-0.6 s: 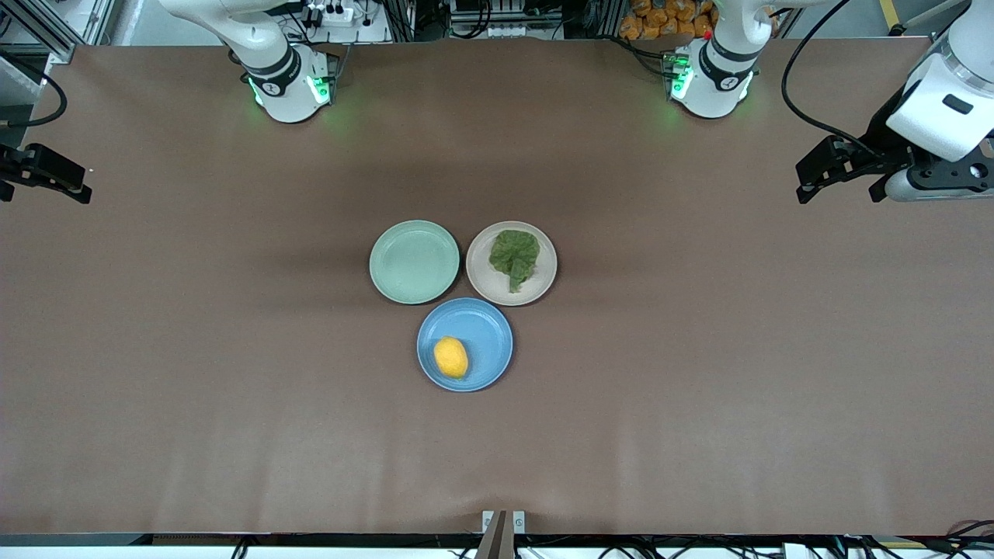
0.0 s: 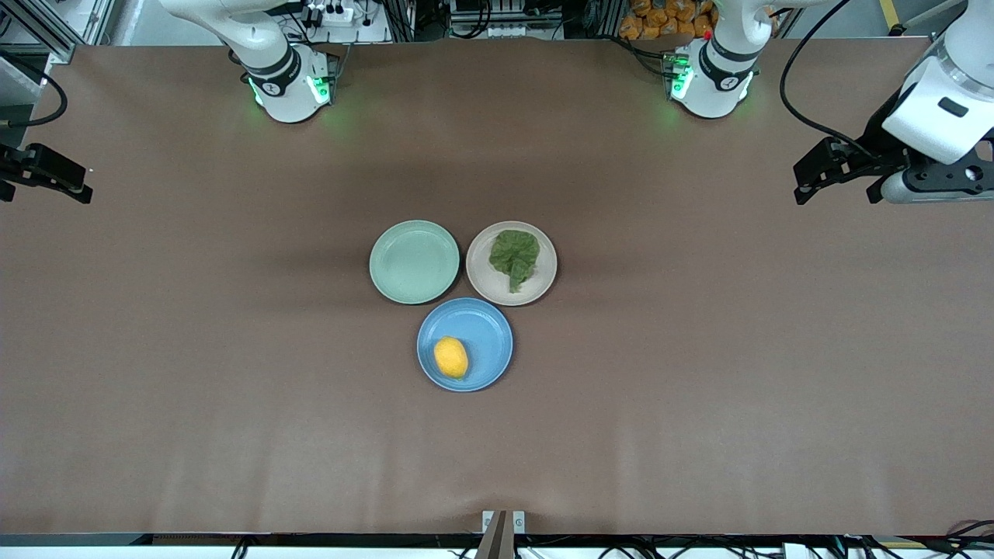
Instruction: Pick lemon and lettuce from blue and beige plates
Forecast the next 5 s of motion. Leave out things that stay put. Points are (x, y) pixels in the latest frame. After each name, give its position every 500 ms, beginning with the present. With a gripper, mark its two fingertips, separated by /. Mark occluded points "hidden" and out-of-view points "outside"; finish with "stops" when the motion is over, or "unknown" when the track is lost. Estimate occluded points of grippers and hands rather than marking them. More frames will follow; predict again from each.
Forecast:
yellow lemon: (450, 357) (450, 357) (450, 357) (450, 357) (450, 357) (450, 358) (452, 359) (450, 360) (425, 353) (351, 331) (277, 309)
robot's left gripper: (799, 201)/(865, 199) (754, 222)/(815, 223) (673, 253)/(726, 260) (590, 265)/(639, 266) (536, 278)/(580, 272) (501, 274)/(540, 266) (495, 265)/(533, 257) (495, 262)/(531, 255) (504, 261)/(513, 260) (515, 263)/(517, 262) (559, 292)/(560, 292)
robot's right gripper: (16, 196)/(87, 197) (17, 196)/(88, 197) (90, 225)/(154, 219) (248, 284)/(302, 283) (372, 338)/(417, 343) (419, 357)/(460, 359) (437, 350)/(477, 351) (441, 356)/(468, 356) (430, 348)/(458, 349) (352, 330)/(383, 329) (261, 301)/(292, 294)

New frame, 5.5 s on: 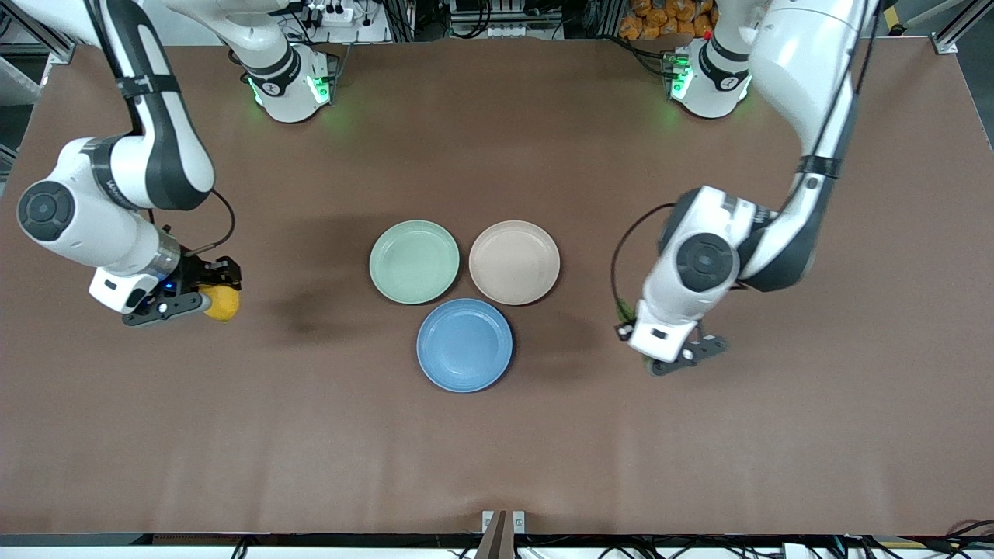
yellow lemon: (221, 301) (224, 317) (229, 326) stops
green lettuce leaf: (638, 329) (707, 347) (712, 362) (694, 360) (680, 360) stops
robot's left gripper: (642, 335)/(643, 334) (710, 351)/(712, 351) (711, 352)/(732, 349) (700, 344)/(745, 340) (724, 312)/(770, 305) (720, 274)/(766, 267) (716, 253)/(764, 247) (749, 253)/(805, 247) (780, 218)/(844, 216) (784, 199)/(850, 200) (797, 194)/(864, 194)
robot's right gripper: (208, 295)/(237, 286) (212, 311)/(240, 304) (209, 320)/(241, 312) (193, 324)/(235, 314) (162, 308)/(208, 296) (141, 245)/(191, 240) (97, 211)/(155, 209) (37, 186)/(101, 186) stops

